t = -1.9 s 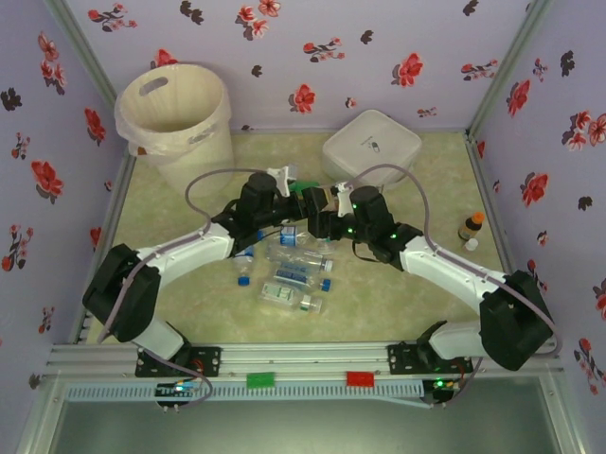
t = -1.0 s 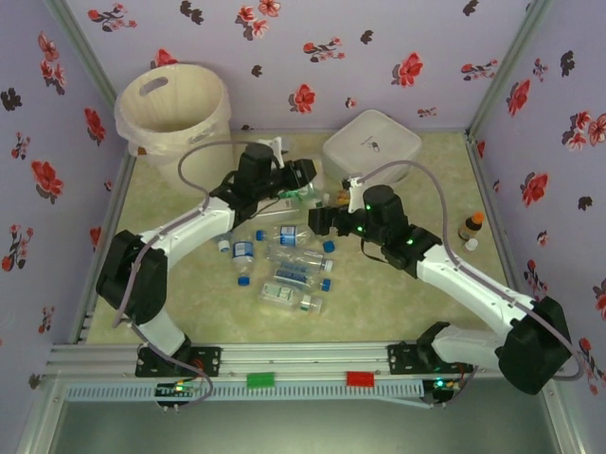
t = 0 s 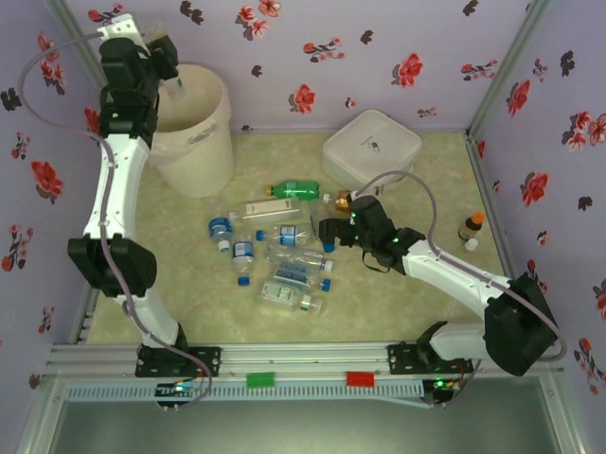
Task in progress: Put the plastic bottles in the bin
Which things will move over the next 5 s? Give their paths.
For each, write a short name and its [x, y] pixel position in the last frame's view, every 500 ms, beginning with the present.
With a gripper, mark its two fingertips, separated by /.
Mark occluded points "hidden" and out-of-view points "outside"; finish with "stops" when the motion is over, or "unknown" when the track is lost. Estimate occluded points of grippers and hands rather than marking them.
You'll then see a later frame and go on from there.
clear bottle with white cap and green neck band: [167, 62] [179, 113] hidden hidden hidden hidden hidden hidden hidden hidden hidden
bottle with red and gold label: [348, 202] [348, 202] [348, 202] [348, 202] [348, 202] [349, 205] [350, 207] [350, 210] [349, 209] [340, 192] [327, 183]
robot's left gripper: [147, 45]/[162, 40] [155, 81]/[182, 73] [150, 73]/[185, 62] [212, 127]/[245, 124] [249, 211]/[275, 203] [260, 215]/[285, 206] [268, 209]/[293, 200] [276, 209]/[300, 199] [280, 203]/[304, 193] [289, 195]/[310, 184] [307, 186]/[321, 175]
robot's right gripper: [326, 227]/[357, 226] [336, 228]/[368, 227] [344, 215]/[376, 208] [343, 205]/[372, 193] [338, 202]/[361, 189] [338, 204]/[357, 192] [346, 221]/[366, 209] [350, 222]/[372, 210] [351, 224]/[368, 215] [338, 201]/[357, 195] [320, 203]/[336, 200]

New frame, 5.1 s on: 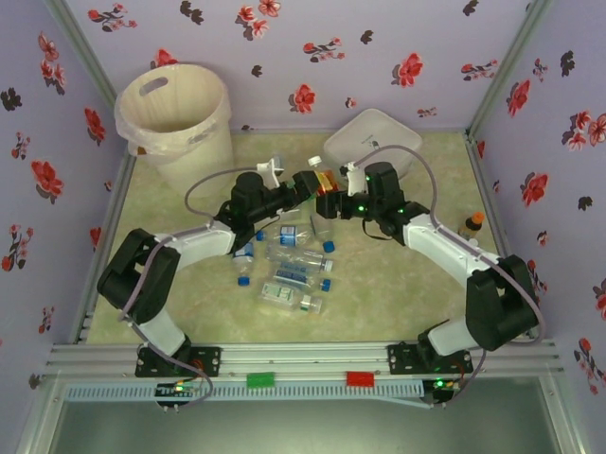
bottle with red and gold label: [324, 182] [317, 184] [308, 175] [259, 96] [181, 77] [181, 100] [196, 127] stops
clear bottle with blue cap and narrow blue label: [322, 224] [322, 224] [322, 224] [322, 224] [322, 224] [322, 224] [322, 224] [322, 224] [322, 224] [327, 217] [332, 211]
robot's left gripper: [309, 189]/[323, 178] [315, 189]/[323, 183] [304, 177]/[312, 171] [252, 94]/[265, 90] [156, 67]/[173, 61] [163, 94]/[187, 88] [151, 87]/[187, 78] [200, 144]/[234, 139] [243, 211]/[270, 204] [256, 219]/[281, 211] [268, 217]/[294, 212]
robot's right gripper: [316, 202]/[331, 199] [307, 206]/[321, 202] [299, 206]/[323, 199] [304, 201]/[331, 196] [314, 217]/[341, 217] [318, 214]/[347, 214] [322, 214]/[351, 215] [314, 211]/[342, 211] [311, 209]/[335, 208] [312, 213]/[331, 213] [324, 199]/[338, 201]

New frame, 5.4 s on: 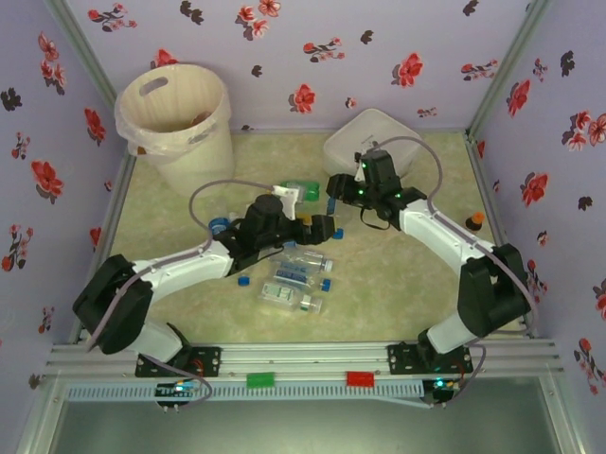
clear bottle with blue cap and narrow blue label: [336, 205] [333, 209] [325, 208] [312, 210] [254, 144] [196, 78] [192, 91] [201, 116] stops
robot's left gripper: [311, 218]/[335, 221] [325, 217]/[349, 220] [343, 213]/[355, 215] [319, 215]/[332, 215] [269, 154]/[285, 153] [191, 74]/[211, 72] [180, 100]/[197, 96] [168, 97]/[202, 90] [187, 119]/[223, 114] [201, 230]/[230, 216] [202, 235]/[230, 224]
robot's right gripper: [330, 186]/[344, 190] [329, 187]/[340, 193] [332, 187]/[345, 193] [339, 183]/[364, 196] [351, 196]/[379, 208] [346, 212]/[373, 223] [345, 215]/[373, 225] [341, 223]/[371, 231] [311, 232]/[341, 228] [304, 220]/[333, 220] [298, 224]/[322, 230]

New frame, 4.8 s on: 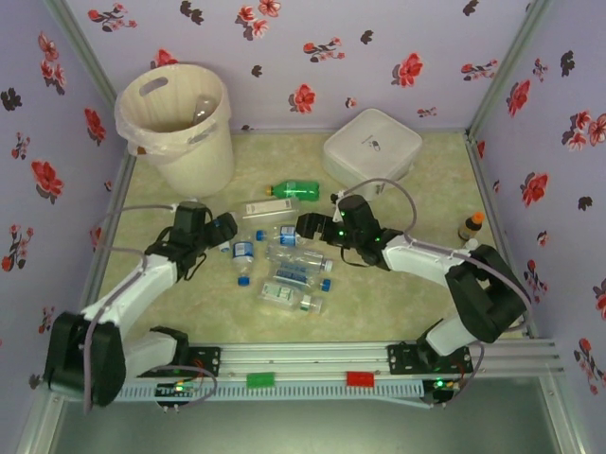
blue-label bottle with white cap: [220, 226] [217, 227] [212, 227] [196, 209] [175, 148] [173, 90] [180, 97] [191, 122] stops
robot's left gripper: [199, 235]/[228, 222] [206, 233]/[230, 223] [205, 232]/[222, 225] [188, 219]/[206, 211] [166, 159]/[188, 153] [162, 86]/[185, 82] [164, 101]/[195, 94] [161, 104]/[198, 96] [213, 193]/[242, 184] [214, 210]/[239, 196] [215, 211]/[239, 196]
robot's right gripper: [299, 224]/[324, 230] [302, 222]/[328, 228] [302, 221]/[328, 227] [301, 221]/[327, 225] [302, 219]/[328, 222] [313, 215]/[341, 217] [319, 218]/[348, 220] [319, 223]/[350, 223] [301, 268]/[327, 254] [295, 312]/[314, 290] [299, 316]/[312, 296]

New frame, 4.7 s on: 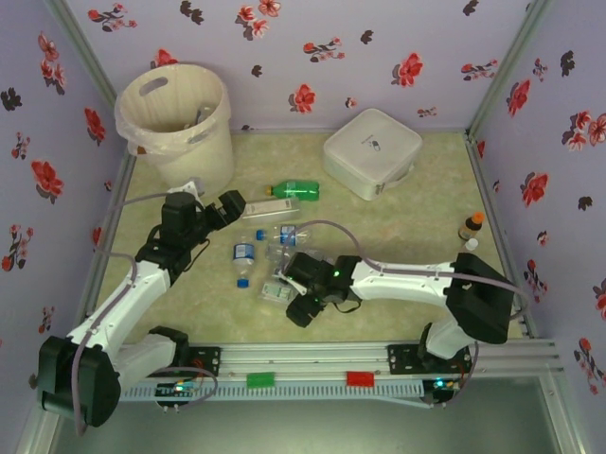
clear bottle with white and green label: [290, 296] [288, 296] [287, 283] [288, 233] [283, 224] [277, 217] [224, 134] [187, 96] [178, 106] [181, 118] [182, 119]
robot's left gripper: [215, 210]/[239, 196] [214, 211]/[239, 196] [210, 205]/[234, 189] [233, 193]/[252, 178] [264, 200]/[280, 190] [271, 196]/[278, 192] [231, 121]/[243, 117] [157, 64]/[175, 61] [160, 92]/[194, 87] [157, 106]/[192, 96] [219, 205]/[248, 196]
robot's right gripper: [297, 314]/[314, 291] [302, 315]/[311, 300] [296, 305]/[303, 294] [292, 249]/[302, 241] [278, 233]/[288, 226] [269, 235]/[291, 221] [292, 228]/[324, 215] [310, 228]/[344, 219] [312, 231]/[345, 222] [304, 238]/[336, 224] [295, 233]/[327, 222]

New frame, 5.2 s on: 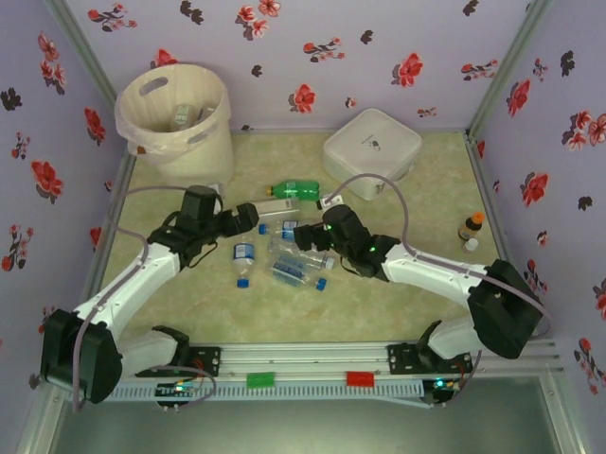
small water bottle with blue label and cap: [243, 259] [243, 259] [246, 258] [244, 241] [226, 195] [185, 110] [173, 84] [180, 95] [187, 107] stops
robot's left gripper: [223, 222]/[253, 213] [226, 244]/[257, 238] [235, 250]/[260, 246] [240, 241]/[254, 239] [230, 177]/[244, 175] [185, 74]/[202, 73] [148, 65]/[165, 62] [155, 83]/[190, 77] [180, 77]/[216, 71] [230, 170]/[261, 167] [231, 222]/[258, 210]
robot's right gripper: [301, 228]/[333, 219] [304, 227]/[335, 221] [302, 226]/[333, 220] [304, 228]/[336, 220] [308, 223]/[341, 216] [314, 225]/[347, 219] [316, 228]/[349, 221] [320, 232]/[353, 225] [316, 237]/[348, 229] [309, 249]/[339, 239] [304, 273]/[326, 262]

